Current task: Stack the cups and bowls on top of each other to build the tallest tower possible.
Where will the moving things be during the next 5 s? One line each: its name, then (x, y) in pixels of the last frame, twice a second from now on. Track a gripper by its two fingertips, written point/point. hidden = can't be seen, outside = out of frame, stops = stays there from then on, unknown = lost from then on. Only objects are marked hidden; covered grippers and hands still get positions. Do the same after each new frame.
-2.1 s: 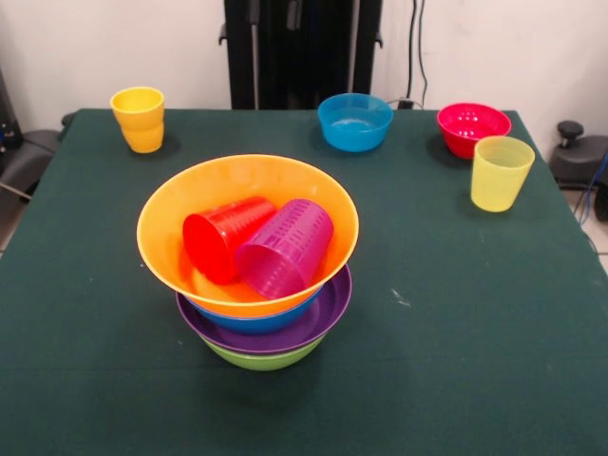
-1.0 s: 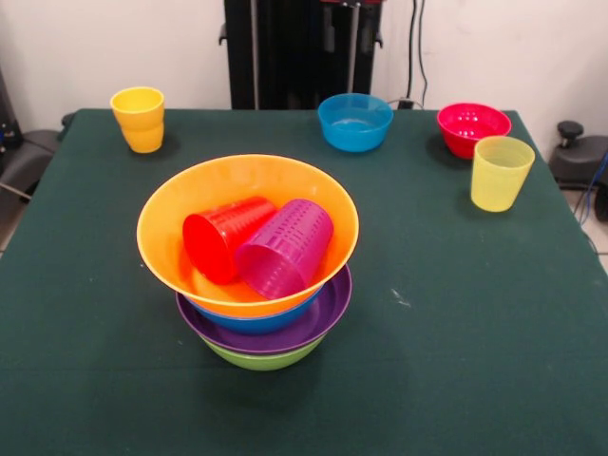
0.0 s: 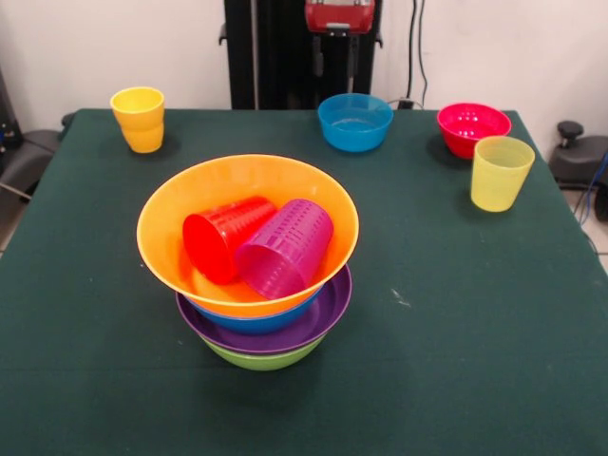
translucent blue bowl: (355, 122) (355, 122) (355, 122) (355, 122) (354, 124) (352, 130) (349, 131) (335, 127) (319, 88) (328, 62) (329, 52)
gripper: (350, 77)/(325, 76) (346, 94)/(321, 93) (337, 108)/(312, 108) (330, 118)/(304, 117) (329, 119)/(304, 118) (318, 119)/(318, 119) (318, 120)/(318, 120) (309, 101)/(309, 101) (285, 56)/(285, 56) (300, 30)/(300, 30) (291, 20)/(291, 20)

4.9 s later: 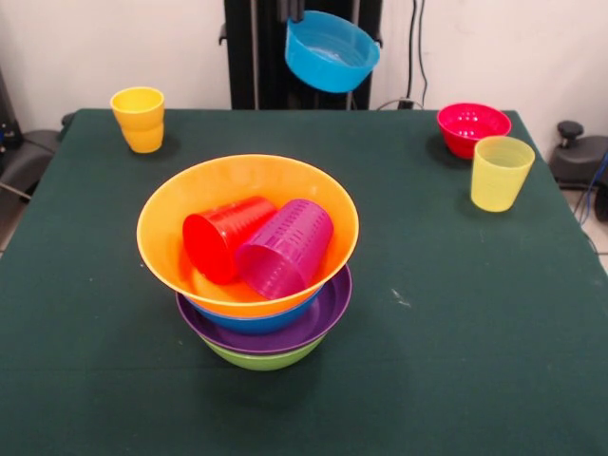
translucent blue bowl: (331, 51) (316, 57) (318, 75) (325, 86) (320, 91) (300, 91) (287, 100) (277, 132) (266, 162) (244, 200) (222, 235)
gripper: (294, 20)/(294, 20) (276, 27)/(276, 27) (272, 44)/(272, 44) (273, 53)/(273, 53) (265, 60)/(265, 60) (241, 60)/(241, 60) (229, 69)/(229, 69) (219, 107)/(219, 107) (210, 134)/(210, 134) (210, 146)/(178, 154) (204, 150)/(171, 159)

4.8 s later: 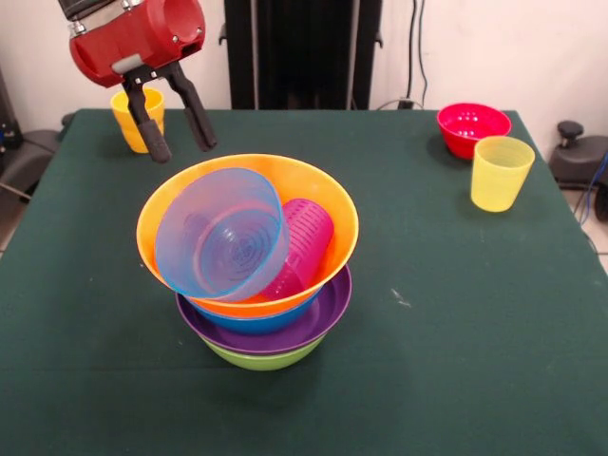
gripper: (205, 150)/(172, 158) (204, 150)/(170, 159) (208, 124)/(171, 133) (268, 64)/(222, 71) (318, 68)/(270, 74) (323, 95)/(279, 99) (373, 95)/(333, 97) (345, 82)/(309, 82) (342, 86)/(308, 83) (382, 90)/(349, 88) (377, 100)/(347, 97)

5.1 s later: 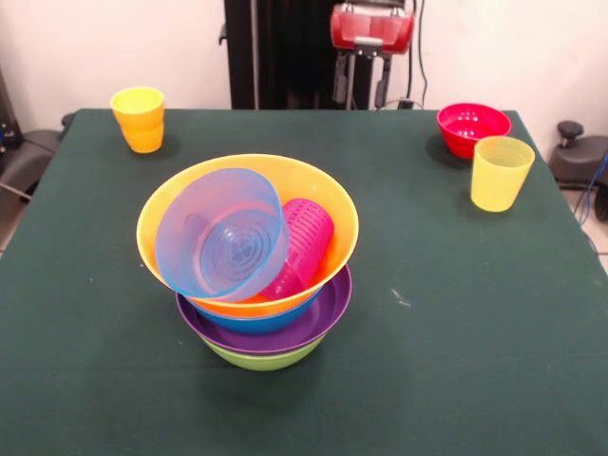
small red bowl: (473, 130) (473, 130) (473, 130) (473, 130) (473, 130) (473, 130) (470, 128) (456, 121) (445, 124) stops
gripper: (377, 104)/(347, 100) (397, 125)/(368, 122) (429, 121)/(401, 118) (441, 98)/(412, 96) (440, 78)/(411, 77) (462, 74)/(432, 73) (458, 94)/(431, 90) (428, 138)/(404, 133) (426, 142)/(401, 137) (425, 143)/(400, 138) (435, 117)/(407, 113)

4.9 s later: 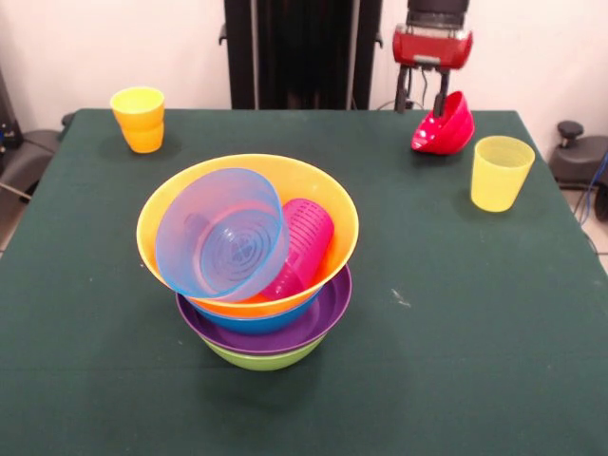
small red bowl: (445, 125) (445, 125) (445, 125) (445, 125) (445, 125) (445, 125) (445, 125) (444, 126) (443, 130) (445, 140) (446, 143)
gripper: (435, 117)/(407, 113) (430, 88)/(399, 86) (455, 82)/(423, 81) (465, 87)/(433, 87) (460, 98)/(429, 98) (455, 108)/(426, 107) (466, 107)/(437, 107) (470, 114)/(442, 114) (469, 153)/(440, 153) (480, 171)/(451, 173) (479, 172)/(454, 173)

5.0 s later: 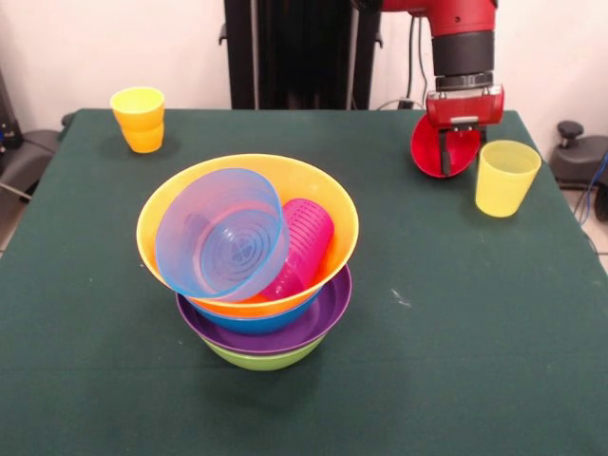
small red bowl: (446, 143) (441, 142) (450, 139) (463, 146) (467, 149) (467, 149) (467, 149) (467, 149) (467, 149) (467, 149) (462, 147)
gripper: (479, 172)/(454, 173) (478, 172)/(452, 173) (434, 169)/(434, 169) (371, 78)/(371, 78) (357, 10)/(357, 10) (423, 38)/(413, 39) (478, 57)/(442, 64) (475, 85)/(442, 90) (457, 113)/(427, 116) (443, 146)/(416, 147) (435, 154)/(408, 154)

